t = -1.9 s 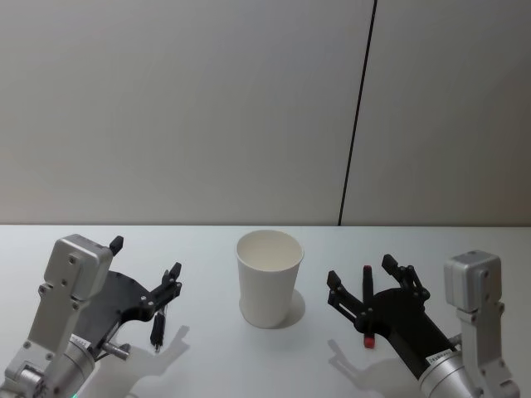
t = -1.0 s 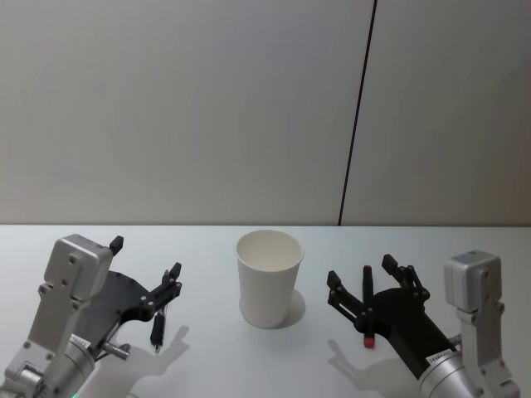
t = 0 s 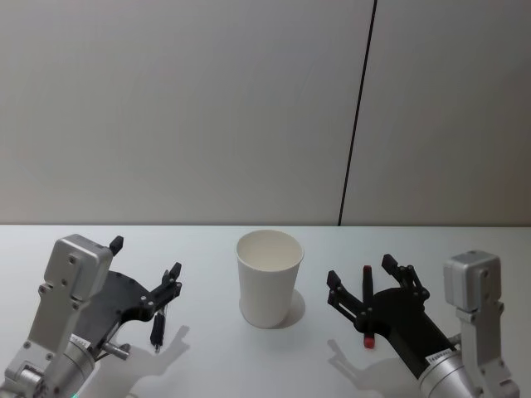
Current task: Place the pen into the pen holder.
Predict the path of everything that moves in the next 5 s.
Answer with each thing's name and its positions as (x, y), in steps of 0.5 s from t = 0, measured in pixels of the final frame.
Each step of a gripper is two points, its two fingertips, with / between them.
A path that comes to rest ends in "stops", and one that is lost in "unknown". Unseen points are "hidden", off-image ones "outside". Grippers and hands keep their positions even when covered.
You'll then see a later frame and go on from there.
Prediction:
right gripper: (332, 272)/(387, 256) (342, 259)/(397, 248) (349, 248)/(404, 243) (345, 250)/(399, 247) (340, 256)/(393, 253) (332, 269)/(384, 265) (329, 277)/(381, 274) (332, 278)/(378, 276) (335, 278)/(375, 276) (337, 278)/(373, 276) (340, 278)/(370, 276)

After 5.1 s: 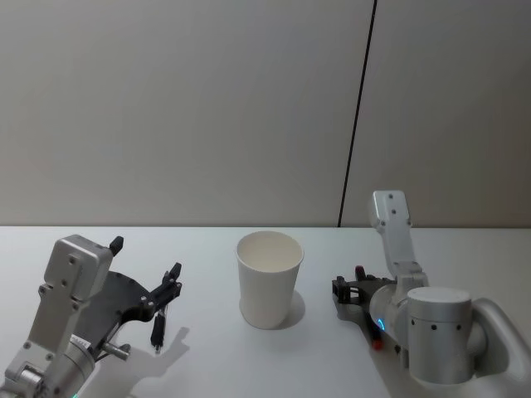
black marker with red ends: (368, 307) (369, 307) (369, 308) (368, 308) (366, 308) (366, 308) (364, 307) (359, 285) (352, 249) (345, 213) (338, 182)
right gripper: (340, 278)/(370, 276) (342, 278)/(368, 277) (345, 278)/(365, 277) (346, 278)/(363, 277) (347, 278)/(363, 277) (347, 278)/(363, 277) (346, 277)/(362, 276) (342, 253)/(358, 253) (337, 214)/(354, 214) (332, 176)/(349, 176) (326, 143)/(344, 142)

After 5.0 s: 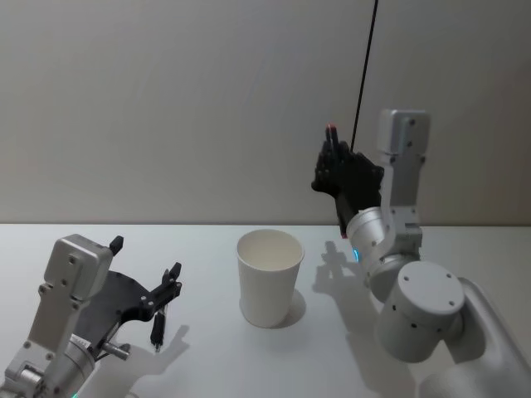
black marker with red ends: (338, 182) (309, 148) (273, 132) (270, 156) (269, 167) (269, 180) (267, 190) (257, 228) (257, 245) (261, 255) (255, 261)
right gripper: (326, 143)/(344, 142) (294, 109)/(311, 105) (251, 95)/(269, 88) (246, 121)/(262, 114) (243, 132)/(260, 125) (241, 145)/(258, 137) (239, 154)/(255, 147) (233, 160)/(255, 148) (229, 157)/(266, 140) (226, 153)/(278, 130) (261, 131)/(317, 109)

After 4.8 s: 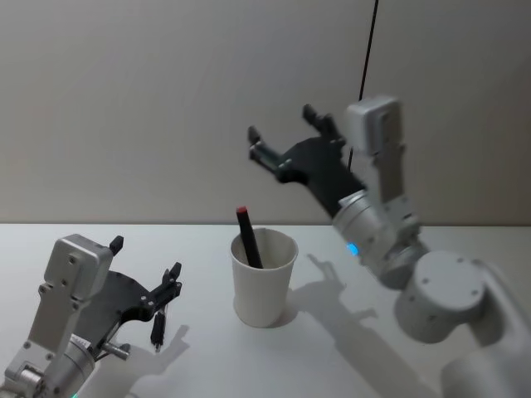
left gripper: (120, 238)/(178, 265) (120, 238)/(178, 265) (120, 238)/(178, 265) (120, 238)/(178, 265) (120, 238)/(178, 265) (120, 238)/(178, 265) (120, 238)/(178, 265) (120, 238)/(178, 264) (121, 238)/(179, 264) (123, 238)/(180, 265) (131, 251)/(184, 279)
right gripper: (252, 129)/(308, 106) (280, 136)/(335, 116) (304, 154)/(358, 136) (316, 202)/(370, 185) (326, 246)/(381, 229) (331, 271)/(387, 255) stops

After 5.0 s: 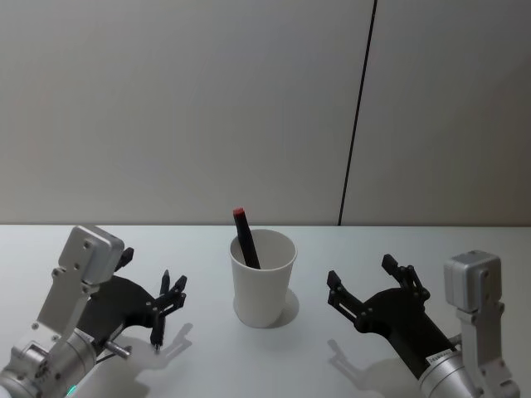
left gripper: (131, 250)/(184, 278) (135, 269)/(184, 297) (136, 281)/(185, 308) (137, 293)/(185, 319) (136, 300)/(185, 325) (136, 306)/(183, 328) (138, 310)/(181, 329) (141, 312)/(179, 329) (143, 313)/(176, 328) (145, 314)/(174, 326) (147, 315)/(171, 326)

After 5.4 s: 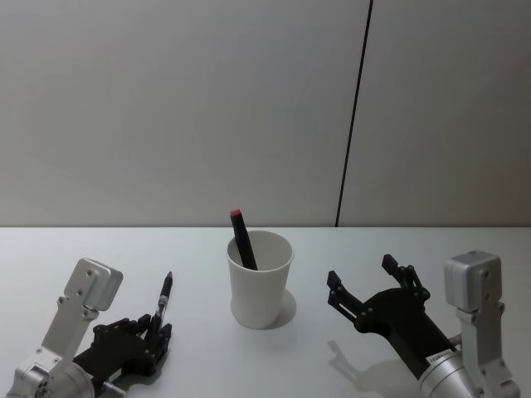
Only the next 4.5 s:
black and clear ballpoint pen: (160, 313) (166, 312) (169, 312) (170, 312) (168, 284) (167, 245) (170, 182) (192, 120) (233, 79) (265, 62)
left gripper: (149, 316)/(169, 325) (150, 317)/(166, 324) (151, 317)/(164, 323) (151, 318)/(164, 323) (149, 291)/(162, 298) (146, 253)/(160, 261) (144, 195)/(159, 205) (160, 138)/(176, 152) (194, 101)/(211, 118) (222, 83)/(240, 103)

